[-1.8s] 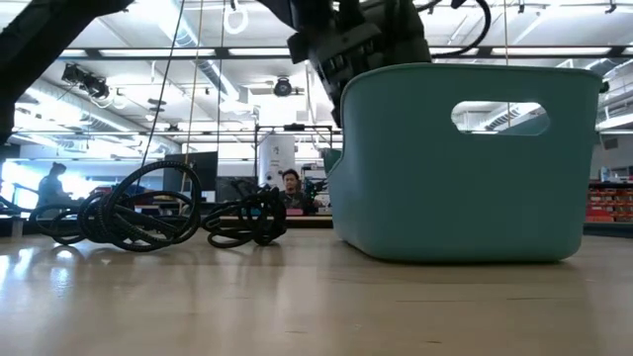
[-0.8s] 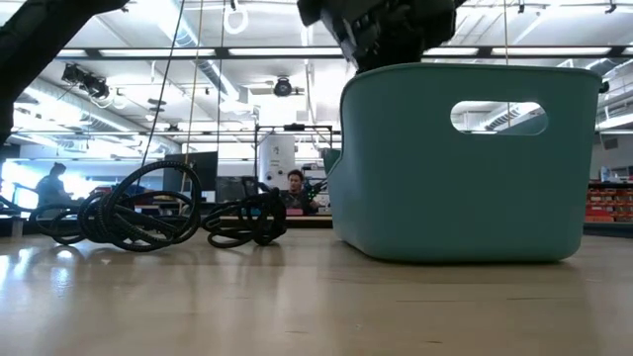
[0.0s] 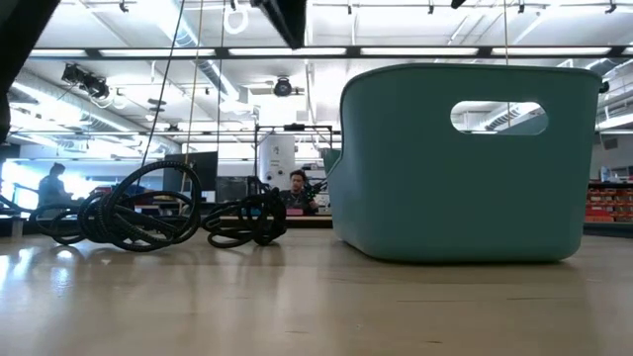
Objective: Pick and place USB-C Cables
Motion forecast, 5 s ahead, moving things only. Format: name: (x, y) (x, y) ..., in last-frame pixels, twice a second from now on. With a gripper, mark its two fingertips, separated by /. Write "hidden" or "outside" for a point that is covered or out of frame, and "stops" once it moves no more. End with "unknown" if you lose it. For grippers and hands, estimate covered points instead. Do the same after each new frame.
small black cable bundle: (170, 223) (170, 223) (170, 223) (170, 223) (170, 223) (170, 223) (170, 223) (170, 223) (172, 208) (228, 86) (265, 2)
robot's left gripper: (292, 48)/(297, 46) (264, 5)/outside (220, 9)/(226, 5) (180, 46)/(184, 43) (167, 156)/(172, 153) (168, 184)/(173, 184) (154, 209)/(163, 213) (166, 230)/(174, 235) (164, 226)/(165, 226) (258, 78)/(259, 77) outside

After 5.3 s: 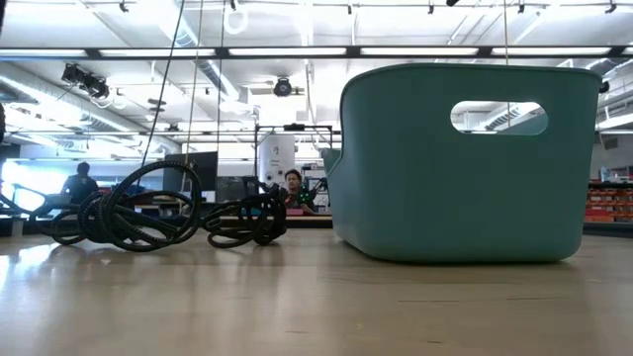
green plastic basket: (463, 162) (459, 163) (454, 164) (448, 165) stops
coiled black cable: (245, 220) (245, 220) (245, 220) (245, 220) (245, 220) (245, 220) (245, 220) (245, 220) (245, 220) (235, 220) (228, 218)
robot's left gripper: outside (402, 91)/(403, 88) (398, 188)/(400, 187) (393, 207)/(394, 206) (403, 159)/(418, 143) (339, 80)/(352, 58) (290, 64)/(295, 49) (225, 133)/(222, 134) (233, 192)/(232, 192) (232, 236)/(229, 237) (224, 241)/(224, 241)
robot's right gripper: (452, 1)/(453, 2) (452, 1)/(453, 1) (452, 1)/(453, 1) (452, 1)/(453, 1) (452, 1)/(453, 1) (452, 1)/(453, 1) (451, 0)/(451, 1) outside outside (440, 4)/(440, 4) (439, 7)/(439, 7)

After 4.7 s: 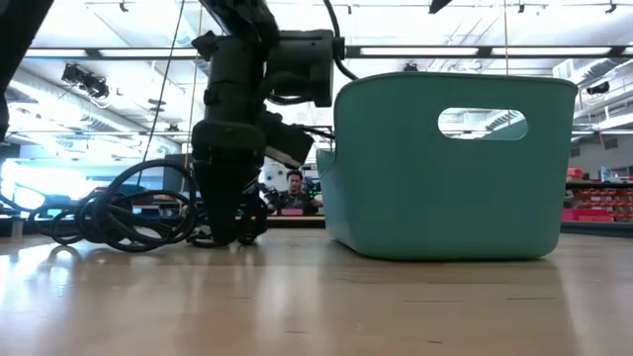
coiled black cable: (228, 220) (228, 218) (276, 108) (374, 16) (425, 43) (448, 81) (471, 119) (480, 135) hidden hidden hidden
robot's left gripper: (220, 242)/(219, 244) (224, 240)/(224, 240) (276, 111)/(277, 110) outside (455, 43)/(457, 39) (487, 106)/(489, 102) (474, 176)/(477, 173) (474, 177)/(476, 175) (484, 172)/(498, 159) (426, 66)/(437, 43) (275, 7)/outside

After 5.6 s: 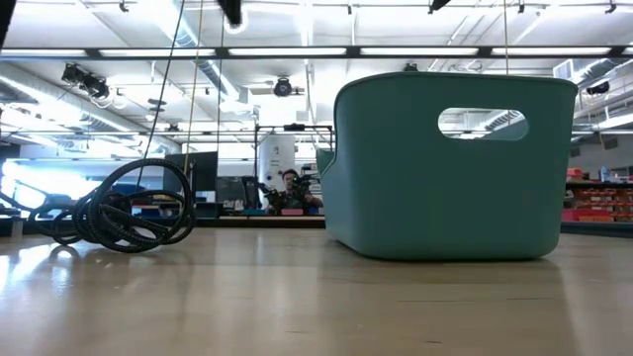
large braided black cable coil: (122, 211) (122, 211) (122, 210) (121, 207) (111, 207) (81, 208) (185, 126) (289, 52) (390, 21) (470, 50) (473, 101)
robot's left gripper: (230, 27)/(227, 15) (133, 150)/(116, 156) (158, 194)/(137, 194) (158, 196)/(139, 192) (159, 198)/(131, 194) (104, 254)/(71, 259) (167, 215)/(165, 215) (329, 39)/(330, 36) outside (457, 98)/(460, 94) (451, 154)/(454, 151)

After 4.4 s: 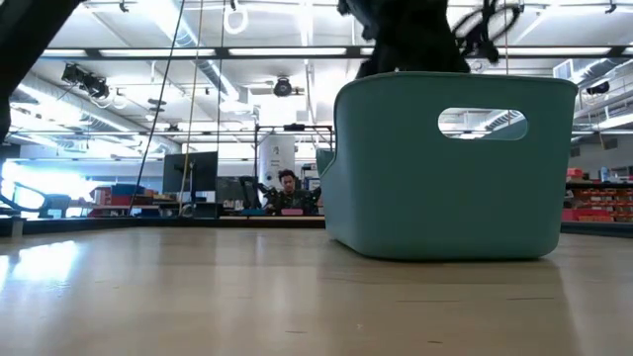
large braided black cable coil: (469, 40) (475, 91) (467, 140) (467, 144) stops
robot's left gripper: (457, 82)/(460, 78) (447, 144)/(451, 141) (446, 199)/(449, 197) (445, 198)/(457, 192) (432, 113)/(456, 86) (332, 12)/outside outside outside (151, 1)/outside outside outside
robot's right gripper: (433, 3)/(433, 3) (434, 3)/(434, 3) (434, 3)/(434, 3) (434, 3)/(434, 3) (436, 4)/(436, 4) (436, 4)/(436, 4) (435, 3)/(435, 4) outside outside outside outside

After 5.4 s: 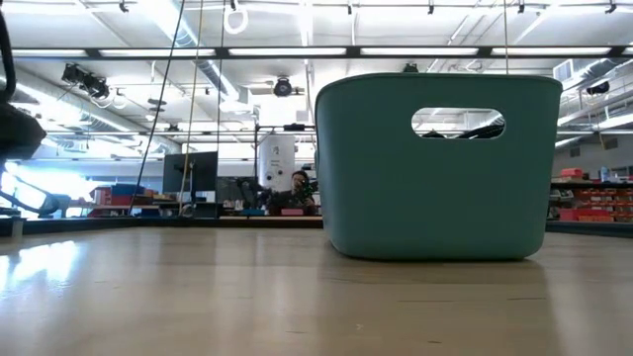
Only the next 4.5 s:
twisted black cable bundle: hidden (35, 178) hidden hidden hidden hidden hidden hidden (334, 40) (343, 40)
robot's left gripper: outside (46, 199)/(54, 195) outside outside outside outside outside outside outside outside
robot's right gripper: outside outside (402, 17)/(402, 18) outside outside/(279, 10) outside outside (269, 14)/(269, 16) (317, 79)/(318, 80) (377, 96)/(377, 98)

